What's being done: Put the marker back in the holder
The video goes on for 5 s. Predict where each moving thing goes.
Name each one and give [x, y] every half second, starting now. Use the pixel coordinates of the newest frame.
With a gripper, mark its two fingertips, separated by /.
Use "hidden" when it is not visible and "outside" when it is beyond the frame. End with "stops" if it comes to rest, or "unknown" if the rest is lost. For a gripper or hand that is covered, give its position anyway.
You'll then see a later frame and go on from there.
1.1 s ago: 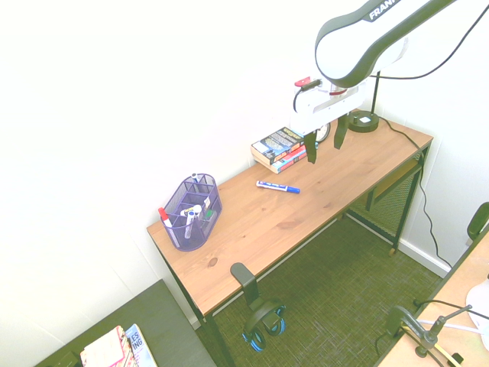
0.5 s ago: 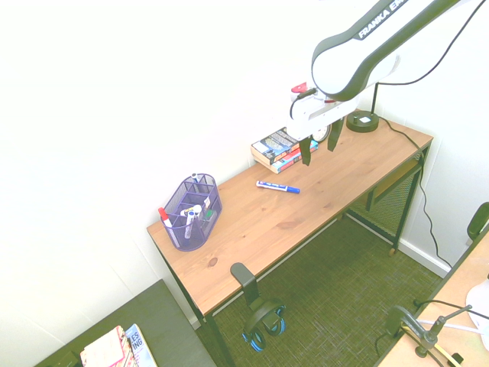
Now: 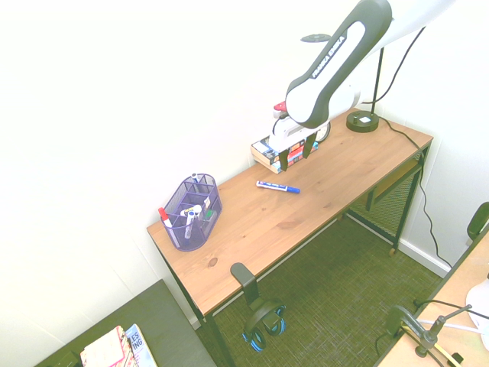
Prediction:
blue-capped white marker: [278, 187] [278, 187] [278, 187] [278, 187] [278, 187] [278, 185] [249, 169] [216, 164] [201, 169] [203, 181] [203, 182]
black-fingered robot gripper: [284, 171]/[305, 158] [280, 186]/[297, 173] [280, 195]/[295, 180] [282, 196]/[294, 184] [287, 193]/[293, 187] [286, 192]/[290, 187] [252, 176]/[258, 173] [214, 170]/[220, 169] [197, 172]/[203, 174] [198, 179]/[204, 183] [197, 177]/[202, 182]

